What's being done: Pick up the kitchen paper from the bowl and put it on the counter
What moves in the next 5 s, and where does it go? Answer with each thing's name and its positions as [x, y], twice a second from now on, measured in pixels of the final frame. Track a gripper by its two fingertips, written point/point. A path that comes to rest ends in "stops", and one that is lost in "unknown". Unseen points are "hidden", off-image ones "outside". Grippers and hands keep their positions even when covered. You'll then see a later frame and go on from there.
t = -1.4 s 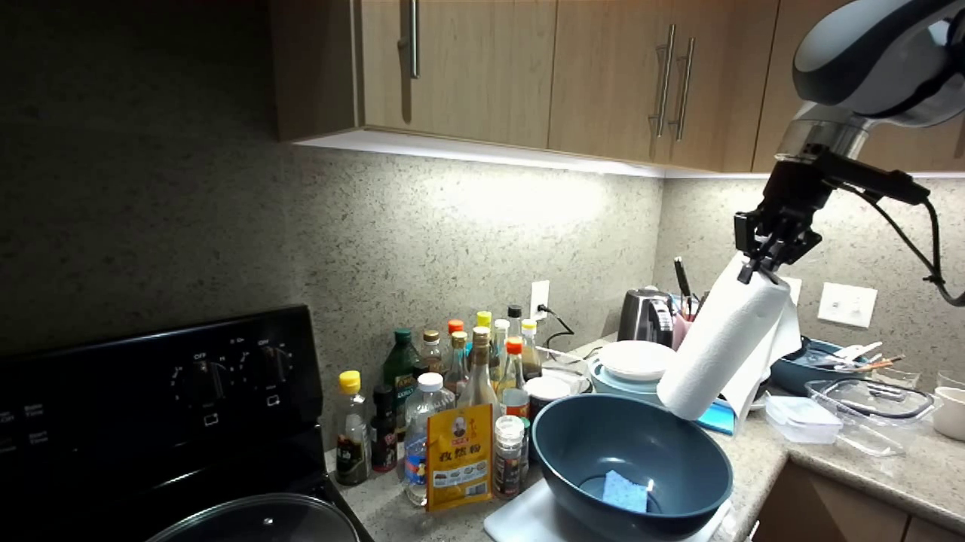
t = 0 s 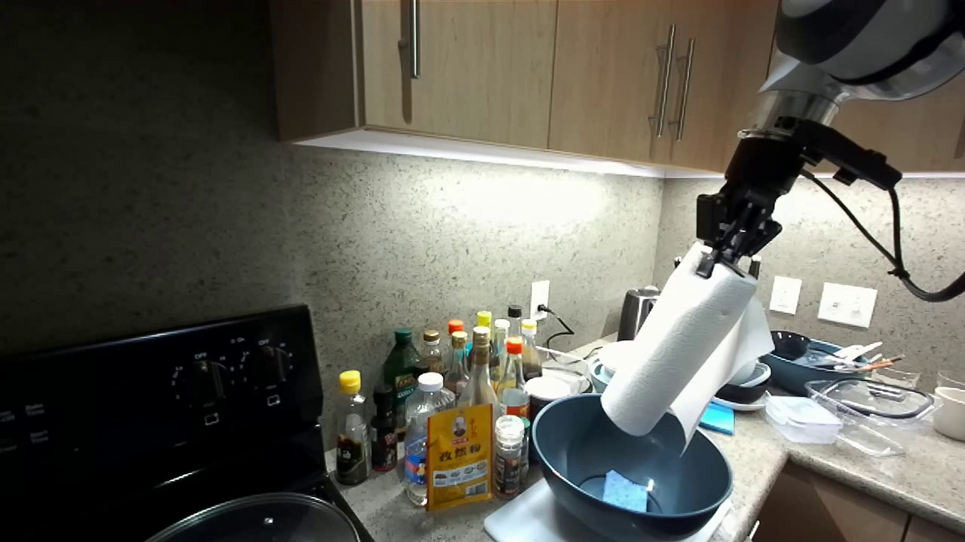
white paper towel roll: [685, 343] [688, 378] [699, 411] [704, 428] [705, 437] [706, 445] stops
gripper: [715, 281]/[706, 278] [716, 310]/[706, 306] [725, 350]/[715, 346] [731, 362]/[710, 357] [741, 353]/[700, 344] [739, 346]/[694, 338] stops

